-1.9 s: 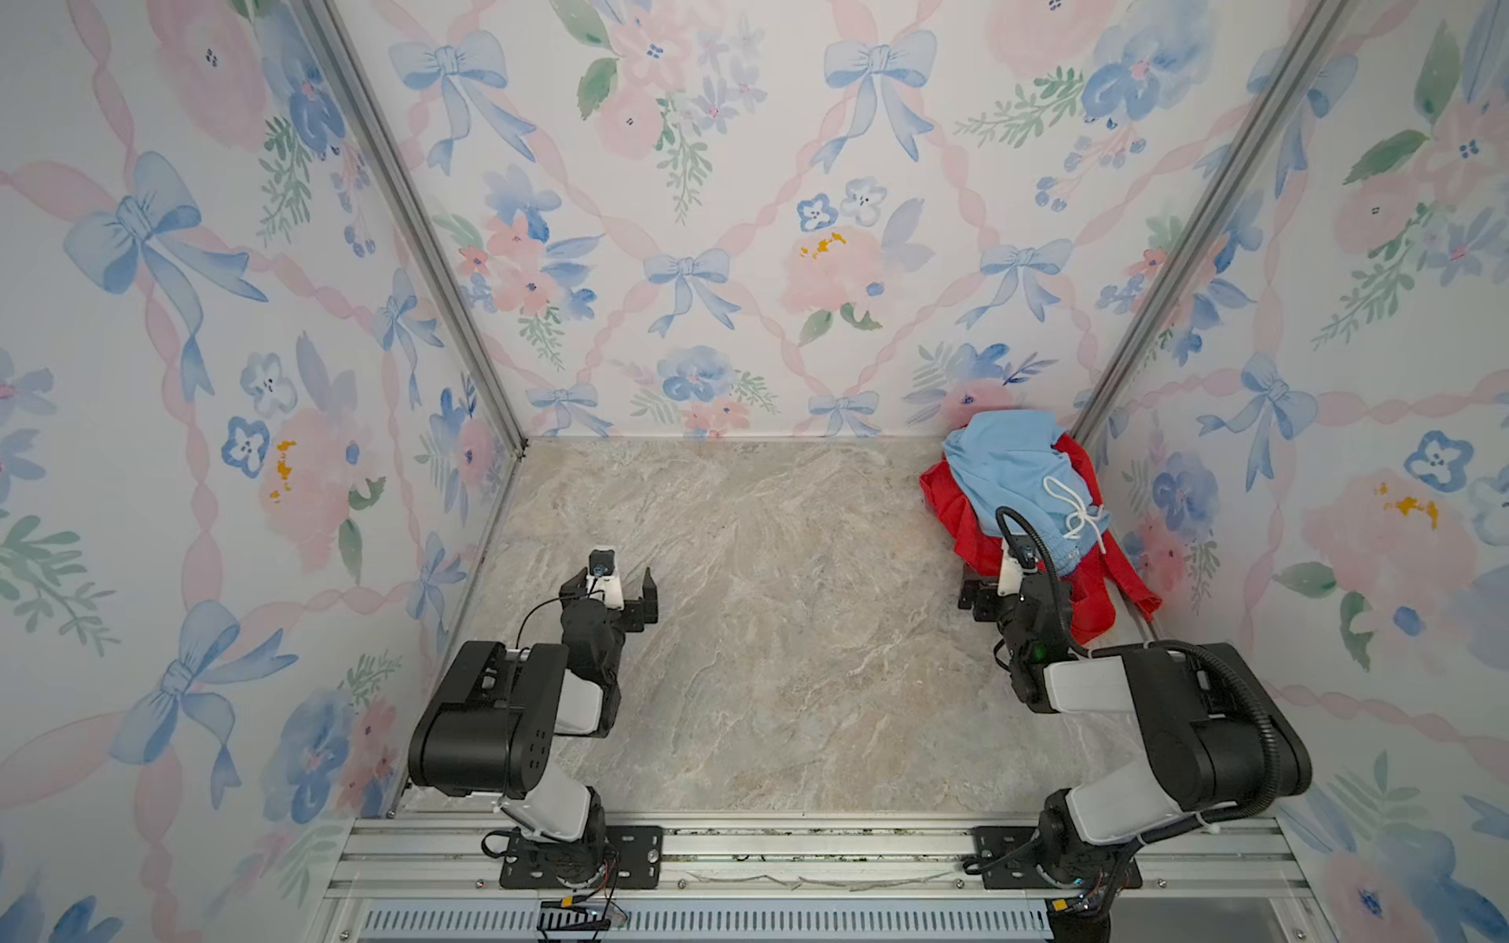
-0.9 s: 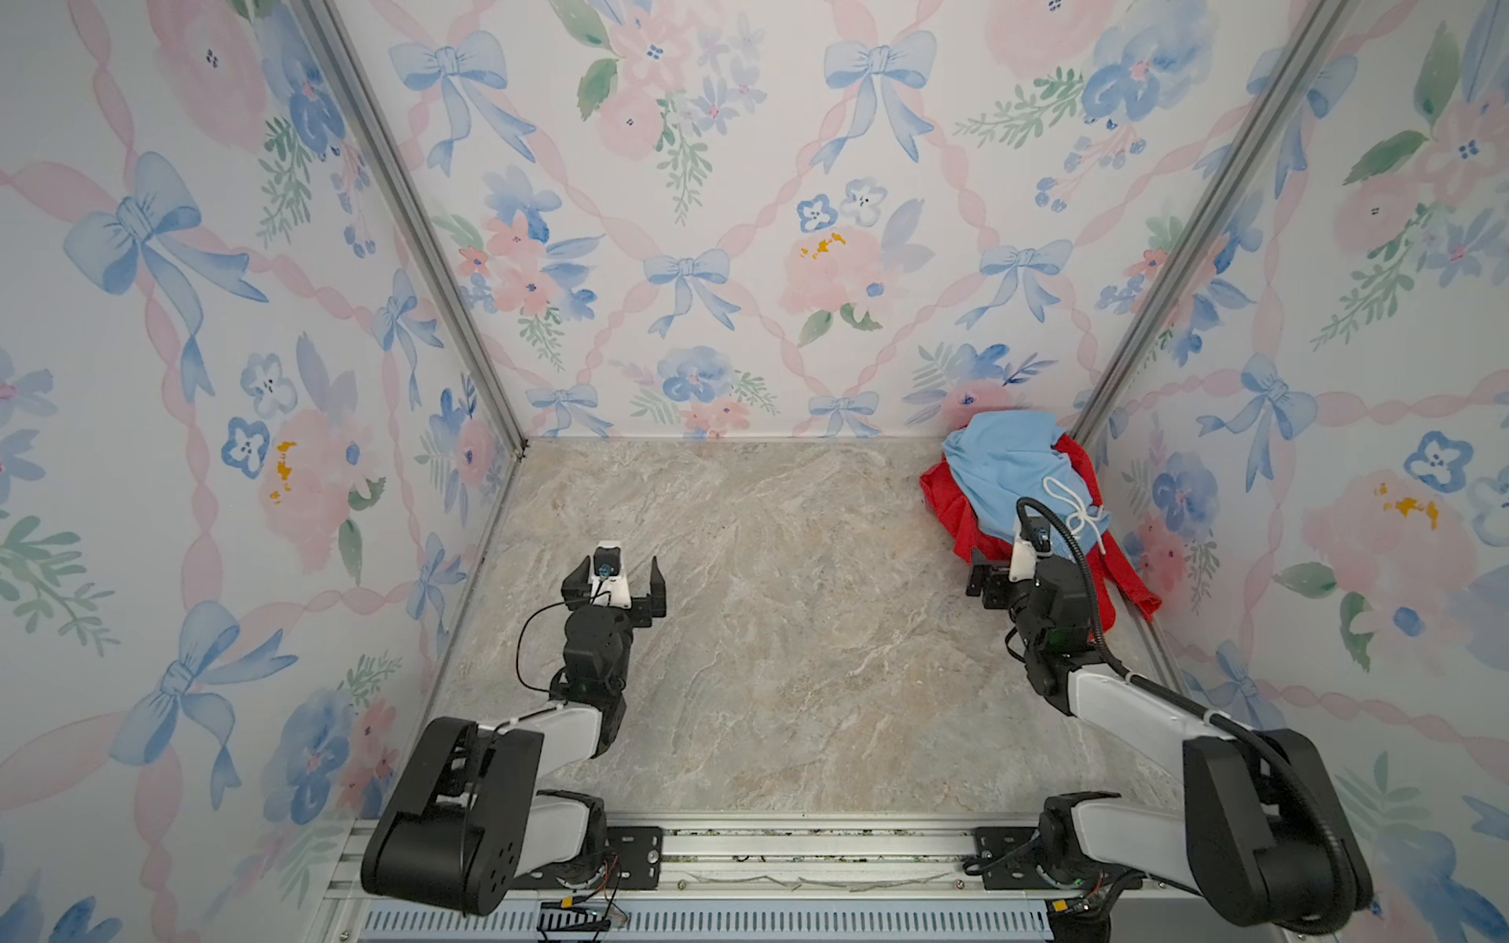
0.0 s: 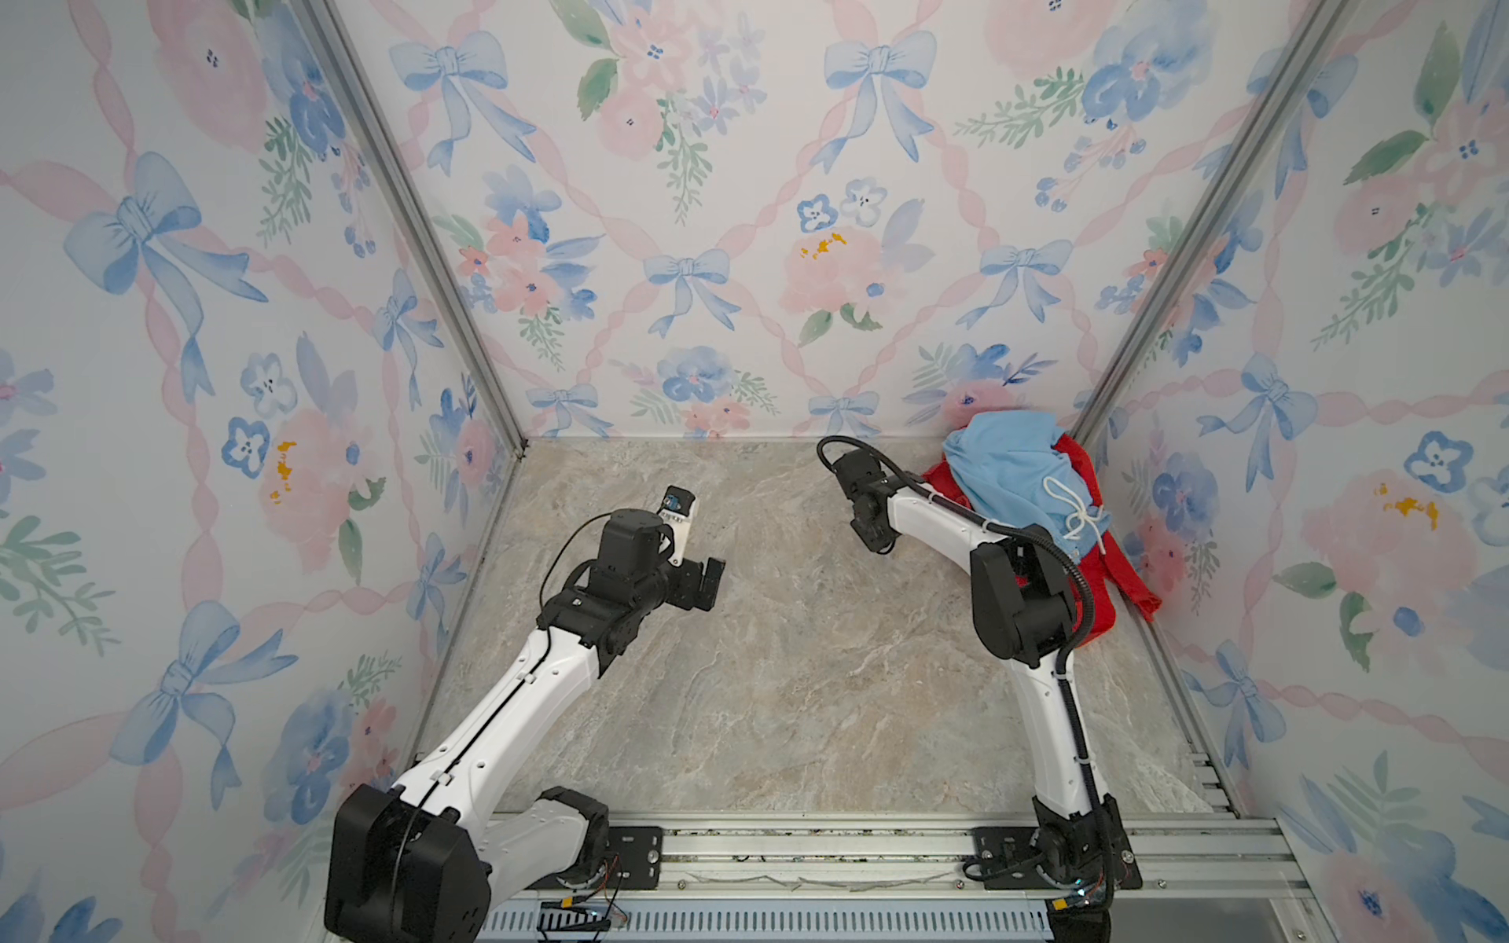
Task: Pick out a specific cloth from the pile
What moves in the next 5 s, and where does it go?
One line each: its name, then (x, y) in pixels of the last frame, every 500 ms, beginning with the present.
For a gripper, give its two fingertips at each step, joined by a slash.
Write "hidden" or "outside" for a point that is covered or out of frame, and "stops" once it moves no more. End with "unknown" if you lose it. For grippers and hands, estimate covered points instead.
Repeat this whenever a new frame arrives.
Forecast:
dusty pink cloth: hidden hidden hidden hidden hidden hidden (961, 447) (912, 431) (736, 507) (702, 523) (694, 521)
light blue drawstring cloth: (1023, 481) (1023, 481) (1023, 481) (1023, 481) (1023, 481) (1026, 482) (1062, 491) (1040, 501) stops
robot's left gripper: (665, 544)/(722, 564) (647, 540)/(706, 558) (637, 535)/(696, 549) (633, 536)/(692, 547) (635, 539)/(693, 550) (634, 538)/(693, 549) (636, 536)/(694, 547) (636, 530)/(694, 543) (588, 560)/(654, 558) (620, 566)/(678, 562) (736, 543)/(787, 559)
robot's right gripper: (884, 530)/(905, 514) (909, 511)/(926, 499) (925, 508)/(939, 498) (928, 507)/(935, 501) (932, 504)/(933, 503) (933, 483)/(934, 482) (1068, 318)/(1071, 317) (963, 212)/(967, 211) (716, 380)/(718, 379) (763, 469)/(818, 457) (923, 606)/(980, 601)

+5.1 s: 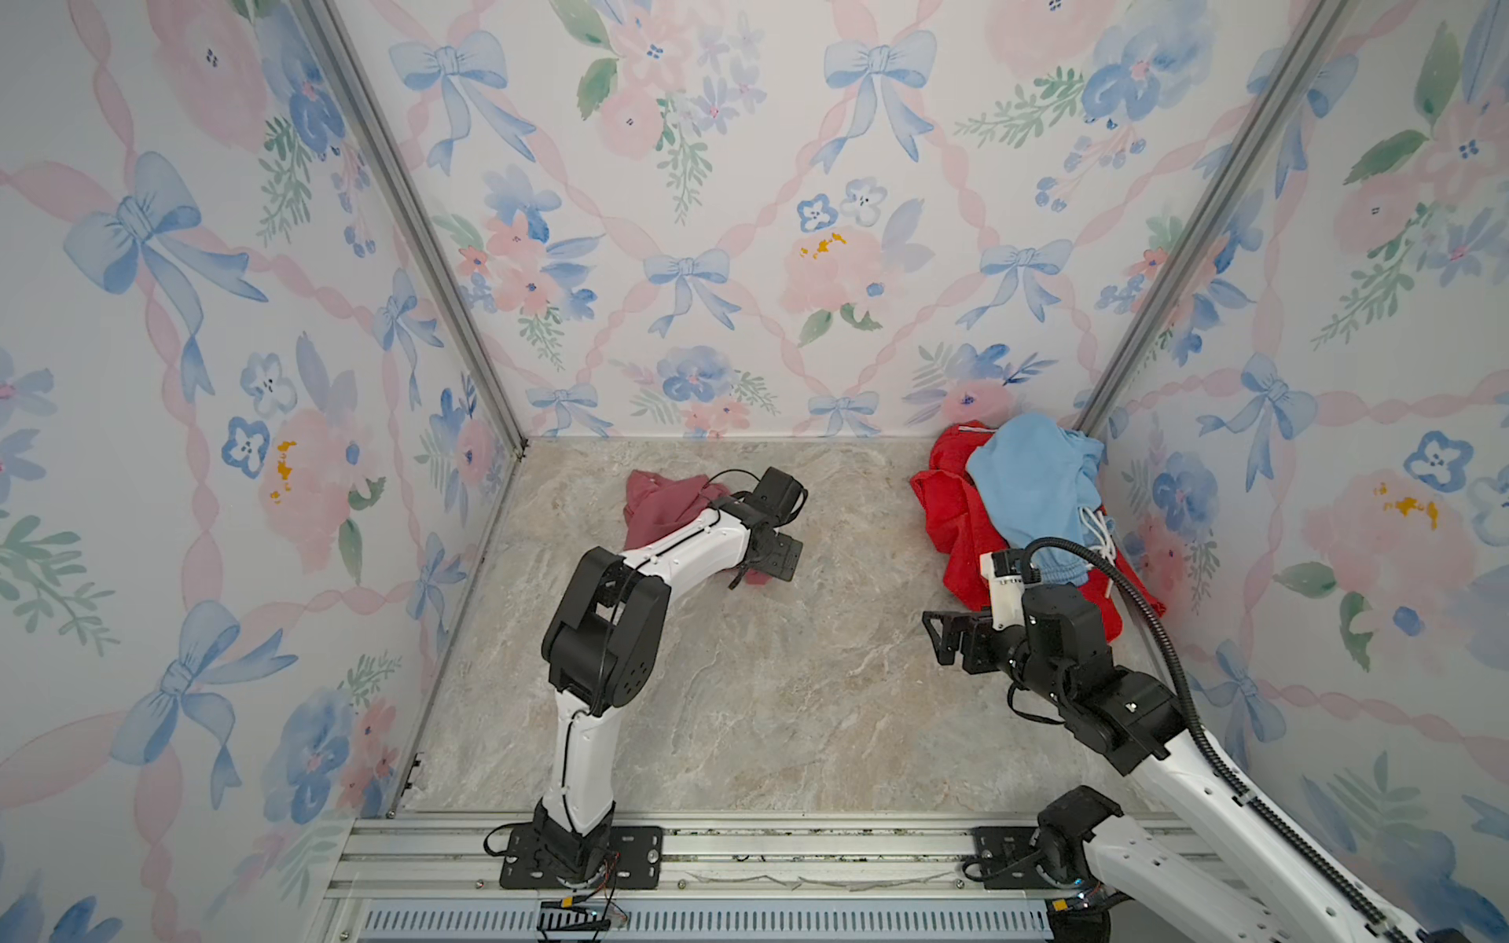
dusty pink cloth: (693, 521) (688, 519) (684, 479) (710, 427) (622, 459) (658, 483) (656, 514) stops
robot's left gripper: (732, 546)/(783, 562) (739, 562)/(742, 563) (706, 401)/(707, 401) (639, 308)/(641, 307) (628, 365)/(630, 364) (686, 411)/(687, 410) (621, 468)/(623, 468) (643, 507)/(644, 507) (656, 524)/(680, 525) (630, 502)/(683, 504) (632, 525)/(680, 517)
robot's right gripper: (925, 615)/(981, 611) (919, 626)/(974, 620) (912, 612)/(966, 609) (886, 620)/(939, 612) (875, 622)/(928, 612) (869, 624)/(922, 613) (856, 617)/(909, 605) (853, 617)/(906, 605) (837, 618)/(889, 603) (820, 625)/(872, 607) (818, 631)/(869, 612)

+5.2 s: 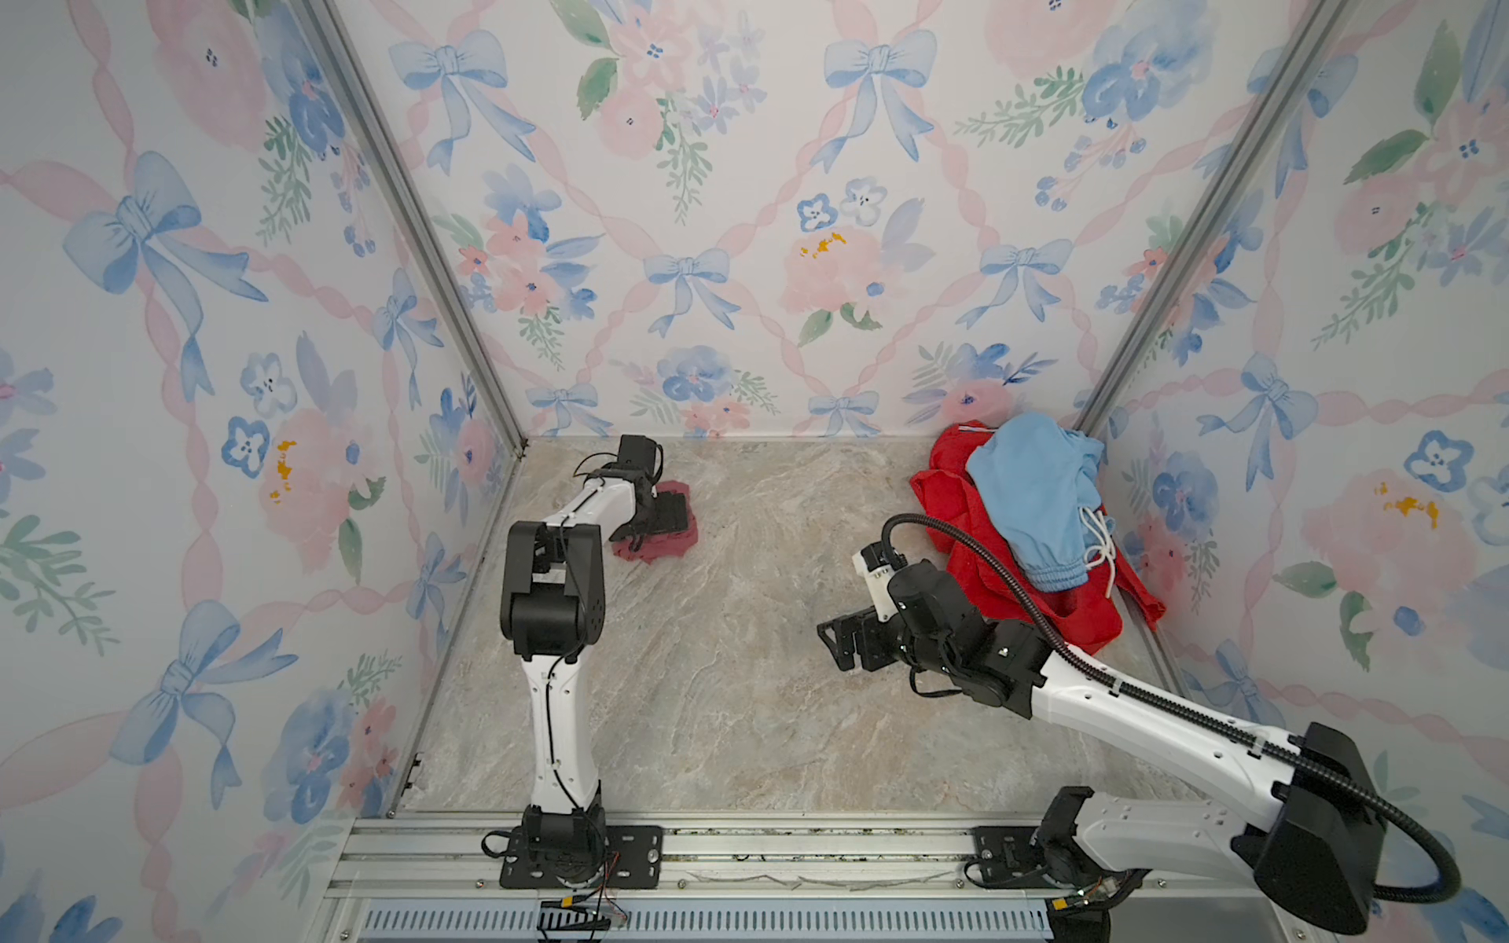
dusty pink cloth: (656, 523) (636, 507) (579, 500) (584, 499) (581, 498) (582, 502) (579, 506) stops
robot's left gripper: (632, 531)/(680, 522) (645, 510)/(649, 509) (579, 504)/(585, 501) (563, 510)/(608, 493) (541, 466)/(592, 448) (559, 482)/(606, 462) (560, 522)/(606, 504) (574, 511)/(577, 511) (556, 511)/(588, 503) (545, 497)/(598, 490) (548, 481)/(605, 473)
robot's right gripper: (818, 631)/(871, 612) (827, 634)/(880, 615) (821, 639)/(875, 620) (819, 633)/(874, 614) (833, 623)/(889, 606) (885, 606)/(942, 597) (886, 619)/(943, 611) (877, 626)/(933, 616) (878, 624)/(934, 615) (879, 623)/(935, 613) (896, 616)/(953, 609)

